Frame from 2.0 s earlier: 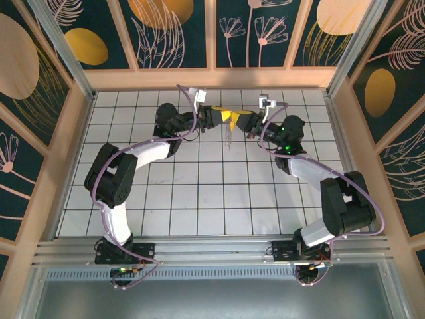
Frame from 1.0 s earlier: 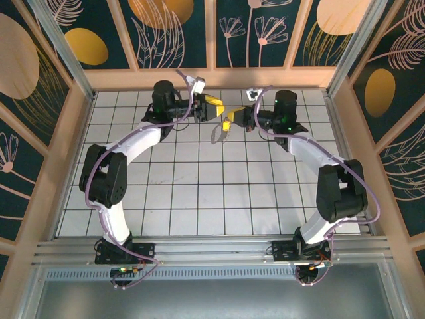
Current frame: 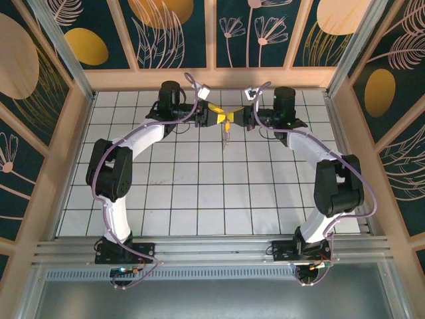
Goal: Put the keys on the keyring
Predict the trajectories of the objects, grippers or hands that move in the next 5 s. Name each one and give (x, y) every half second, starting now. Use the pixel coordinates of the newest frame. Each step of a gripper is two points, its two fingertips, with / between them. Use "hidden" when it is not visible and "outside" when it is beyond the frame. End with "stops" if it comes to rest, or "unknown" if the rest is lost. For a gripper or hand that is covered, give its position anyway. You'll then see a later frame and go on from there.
robot's right gripper: (228, 115)/(228, 115) (228, 114)/(228, 114) (228, 114)/(228, 114) (228, 114)/(228, 114) (231, 117)/(233, 115) (242, 124)/(247, 122) (233, 129)/(237, 125) (227, 130)/(230, 128) (223, 128)/(224, 127) (225, 130)/(227, 128) (235, 126)/(238, 124)

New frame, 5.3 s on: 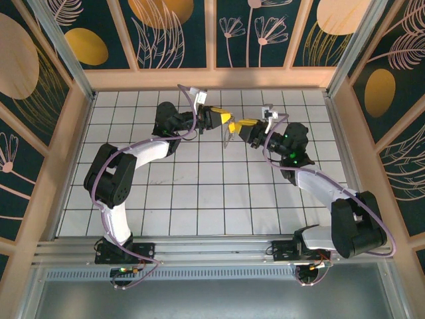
robot's left gripper: (230, 115)/(230, 115) (229, 115)/(229, 115) (230, 114)/(230, 114) (228, 113)/(228, 113) (224, 108)/(224, 108) (225, 108)/(225, 108) (226, 109)/(226, 109) (227, 107)/(227, 108) (227, 101)/(230, 107) (226, 107)/(228, 111) (227, 106)/(228, 110)
robot's right gripper: (237, 124)/(240, 122) (226, 124)/(228, 123) (231, 123)/(233, 121) (243, 118)/(246, 116) (242, 108)/(245, 106) (233, 106)/(236, 104) (229, 107)/(231, 106) (230, 106)/(230, 106) (238, 107)/(238, 107) stops

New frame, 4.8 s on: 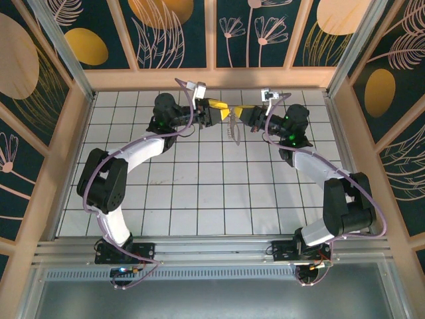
robot's left gripper: (227, 106)/(228, 111) (228, 105)/(228, 108) (229, 107)/(230, 110) (230, 109)/(231, 110) (231, 109)/(231, 109) (232, 109)/(232, 109) (234, 110)/(234, 110) stops
robot's right gripper: (236, 109)/(236, 109) (236, 107)/(236, 107) (234, 108)/(234, 108) (233, 108)/(233, 108) (233, 108)/(233, 108) (238, 106)/(241, 105) (249, 111)/(255, 110) (241, 131)/(249, 129) (236, 136)/(246, 131) (230, 132)/(242, 127) (231, 127)/(243, 123)

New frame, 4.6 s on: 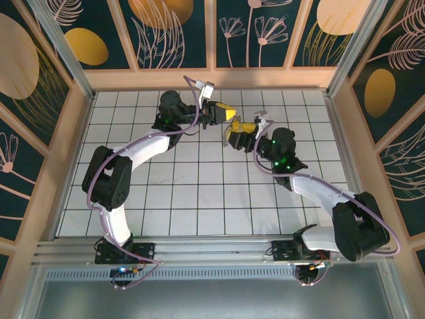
large metal keyring: (230, 132) (233, 129) (235, 130) (236, 131) (236, 130) (235, 128) (235, 127) (237, 128) (238, 128) (235, 128) (231, 128)
key with yellow tag: (236, 125) (239, 123) (239, 123) (239, 123) (240, 122) (240, 121) (241, 119) (243, 118) (242, 118) (238, 120) (236, 121)
robot's right gripper: (229, 130)/(241, 126) (232, 127)/(243, 123) (236, 126)/(248, 122) (240, 125)/(252, 121) (236, 127)/(249, 122) (232, 126)/(244, 121) (235, 124)/(242, 120) (238, 125)/(243, 122) (239, 124)/(248, 120) (241, 122)/(252, 117) (244, 122)/(254, 117)

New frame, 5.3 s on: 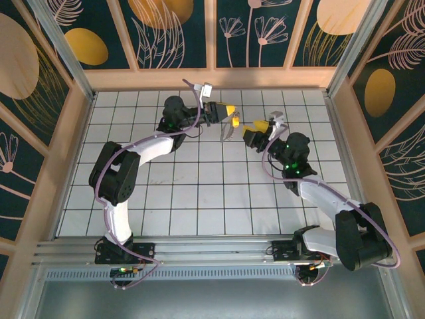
key with yellow tag: (236, 121) (233, 116) (232, 113) (234, 113) (236, 111) (236, 111) (237, 111) (238, 110) (240, 110) (240, 114) (243, 113)
robot's left gripper: (234, 108)/(234, 108) (229, 102)/(229, 102) (230, 100)/(230, 100) (231, 100)/(231, 100) (232, 100)/(232, 100) (232, 100)/(232, 100) (232, 100)/(232, 100) (233, 99)/(233, 99) (233, 100)/(233, 100) (234, 104)/(234, 104) (235, 106)/(235, 106)
robot's right gripper: (245, 126)/(254, 122) (247, 123)/(258, 119) (238, 118)/(249, 114) (234, 119)/(245, 114) (232, 113)/(243, 108) (232, 113)/(240, 108) (233, 113)/(237, 111) (236, 112)/(236, 112) (237, 113)/(238, 113) (239, 119)/(239, 119) (242, 118)/(242, 118)

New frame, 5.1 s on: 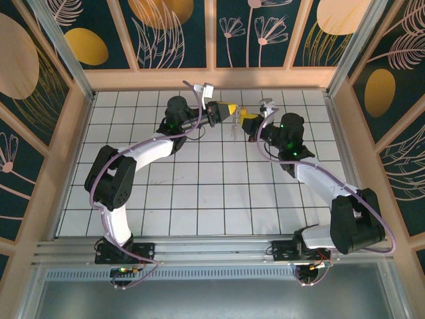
key with yellow tag: (244, 112) (242, 109) (243, 108) (244, 108) (243, 108) (244, 108) (243, 107) (242, 106) (242, 105) (241, 105) (238, 105)
robot's left gripper: (235, 106)/(235, 106) (235, 106)/(235, 106) (235, 105)/(235, 105) (236, 105)/(236, 105) (236, 106)/(236, 106) (236, 106)/(236, 106) (236, 105)/(236, 105) (236, 105)/(236, 105) (236, 105)/(236, 105) (233, 103)/(236, 105) (216, 99)/(220, 100)
robot's right gripper: (242, 117)/(242, 117) (239, 113)/(239, 113) (243, 112)/(243, 112) (241, 112)/(241, 112) (239, 113)/(239, 113) (243, 111)/(243, 111) (242, 111)/(243, 111) (241, 110)/(241, 110) (241, 109)/(241, 109) (240, 112)/(240, 112) (237, 110)/(237, 110)

